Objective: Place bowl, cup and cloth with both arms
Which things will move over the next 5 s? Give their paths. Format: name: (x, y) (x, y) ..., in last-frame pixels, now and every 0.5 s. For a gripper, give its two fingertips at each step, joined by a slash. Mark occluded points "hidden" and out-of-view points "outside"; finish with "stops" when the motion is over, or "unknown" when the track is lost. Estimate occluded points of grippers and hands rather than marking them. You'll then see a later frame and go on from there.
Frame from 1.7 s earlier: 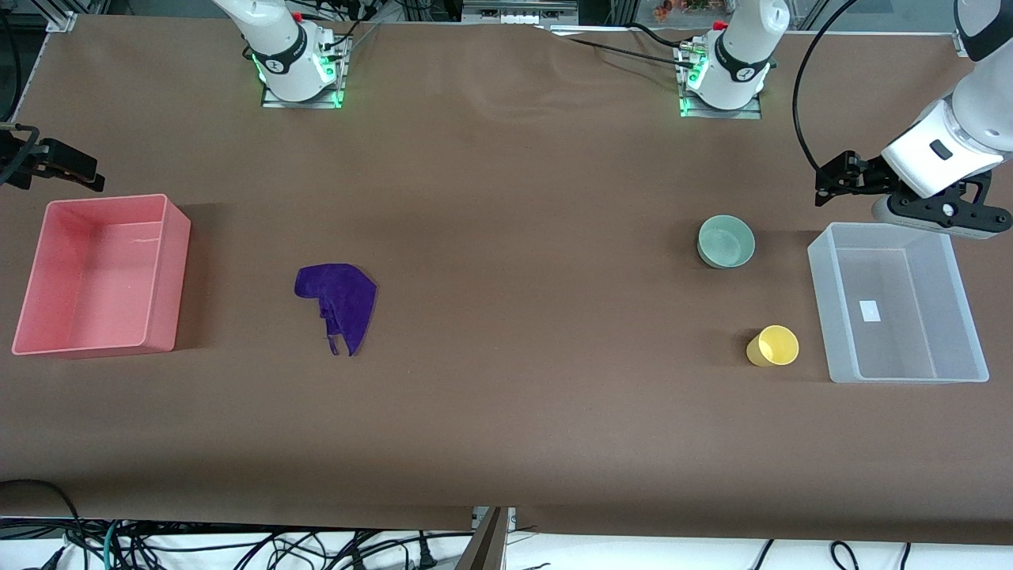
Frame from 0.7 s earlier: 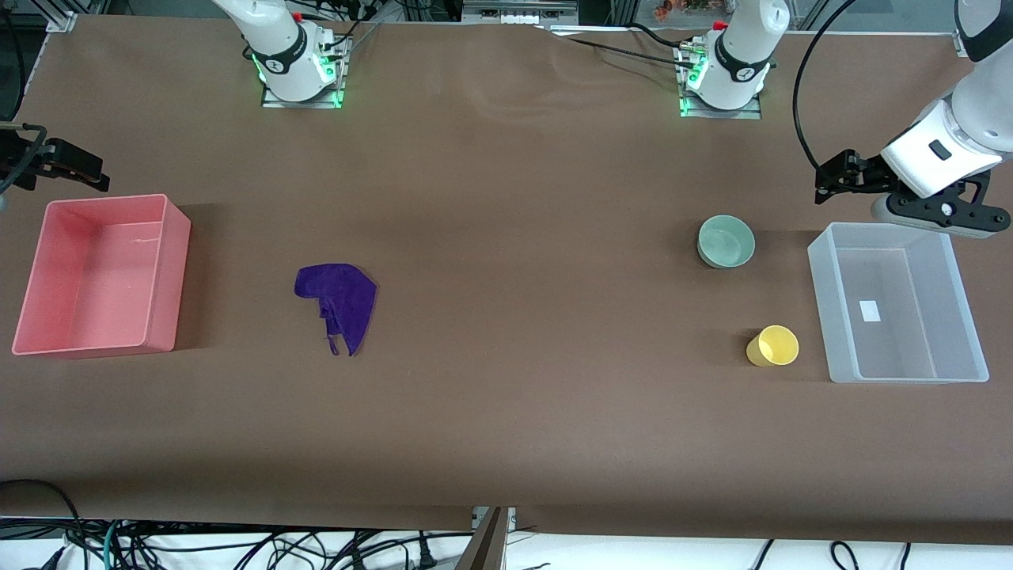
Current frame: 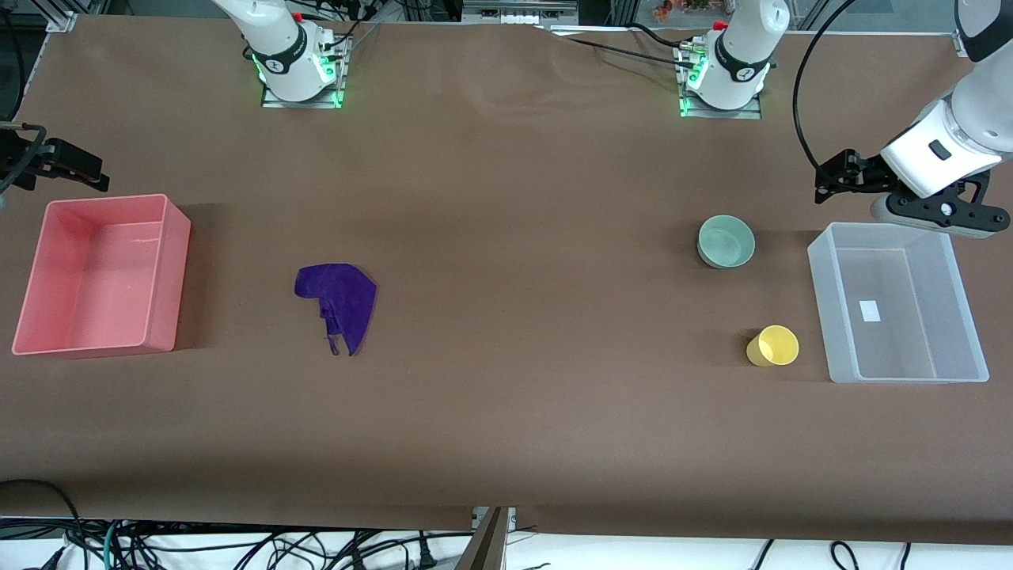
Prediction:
robot's left gripper: (820, 198)/(882, 209) (819, 195)/(881, 206) (819, 195)/(881, 206) (819, 195)/(881, 206) (819, 194)/(881, 205) (819, 194)/(881, 205) (813, 180)/(872, 191) (772, 214)/(817, 237) (738, 241)/(774, 266) (725, 251)/(754, 275) (733, 262)/(741, 268)
robot's right gripper: (36, 183)/(103, 185) (35, 183)/(103, 185) (37, 185)/(104, 186) (39, 187)/(106, 188) (39, 187)/(106, 188) (52, 194)/(117, 194) (103, 219)/(161, 218) (126, 231)/(180, 230) (205, 255)/(254, 254) (284, 280)/(326, 284) (315, 297)/(351, 300)

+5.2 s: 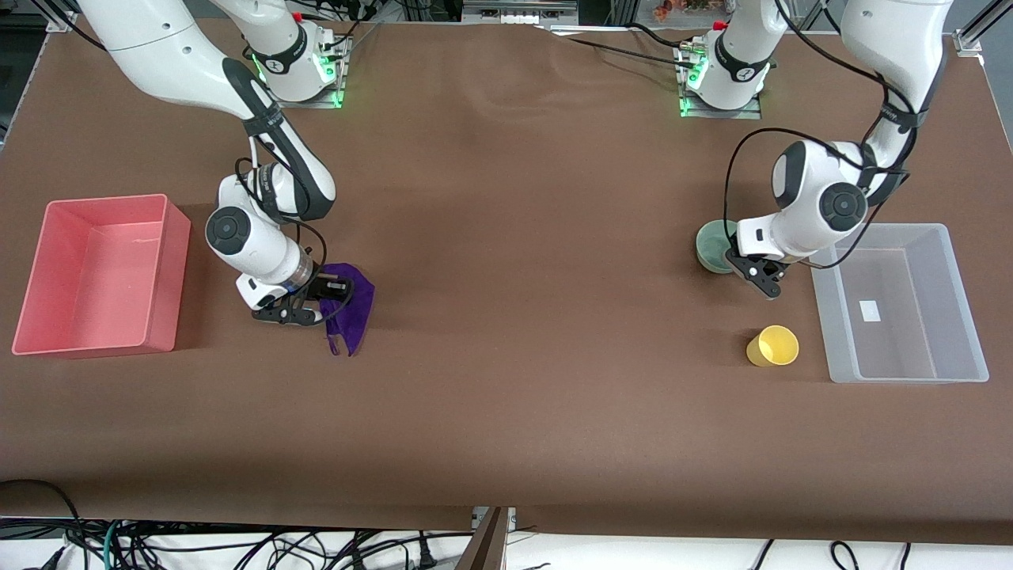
purple cloth: (339, 301) (256, 276) (174, 251) (96, 226) (125, 226) (134, 234) stops
green bowl: (723, 245) (777, 258) (830, 270) (881, 282) (876, 293) stops
yellow cup: (772, 345) (772, 345) (772, 345) (772, 345) (772, 345) (772, 345) (772, 345) (772, 345) (774, 349) (815, 324) (877, 288)
robot's left gripper: (739, 265)/(740, 267) (804, 260)/(806, 261) (900, 268)/(901, 269) (903, 302)/(905, 303) (892, 304)/(915, 320) (871, 297)/(916, 326) (804, 349)/(848, 368) (783, 354)/(819, 371) (785, 360)/(789, 362) (822, 337)/(824, 338) (906, 290)/(908, 291)
robot's right gripper: (321, 299)/(347, 302) (289, 294)/(292, 294) (99, 236)/(103, 235) (75, 227)/(78, 226) (114, 230)/(117, 229) (66, 247)/(99, 240) (29, 241)/(84, 218) (53, 222)/(114, 206) outside/(59, 189) (17, 188)/(87, 182) (18, 189)/(87, 183)

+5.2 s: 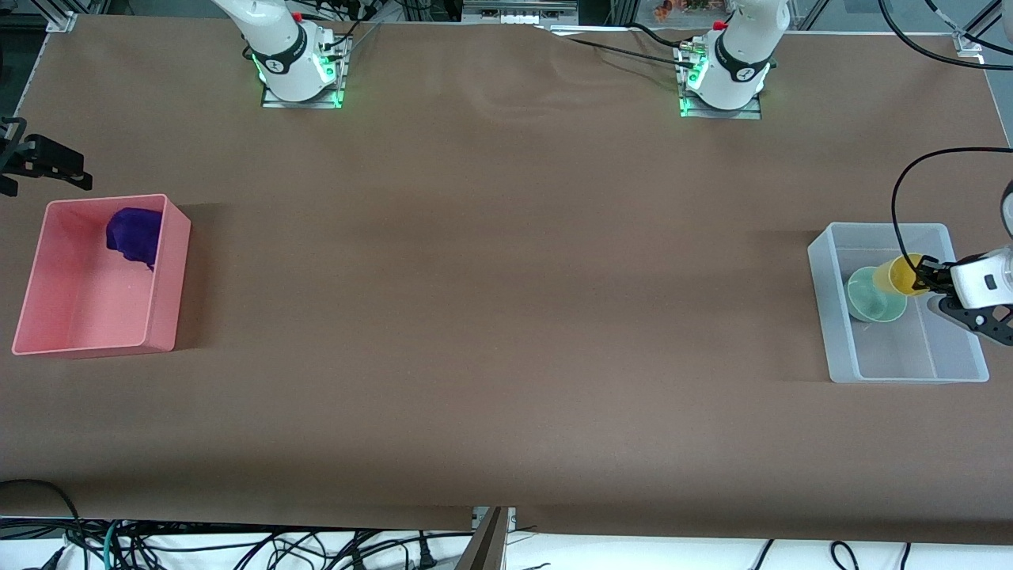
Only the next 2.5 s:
robot's left gripper: (917, 284)/(919, 285) (906, 288)/(909, 289) (892, 271)/(922, 288) (870, 224)/(922, 244) (841, 197)/(903, 210) (832, 188)/(895, 198)

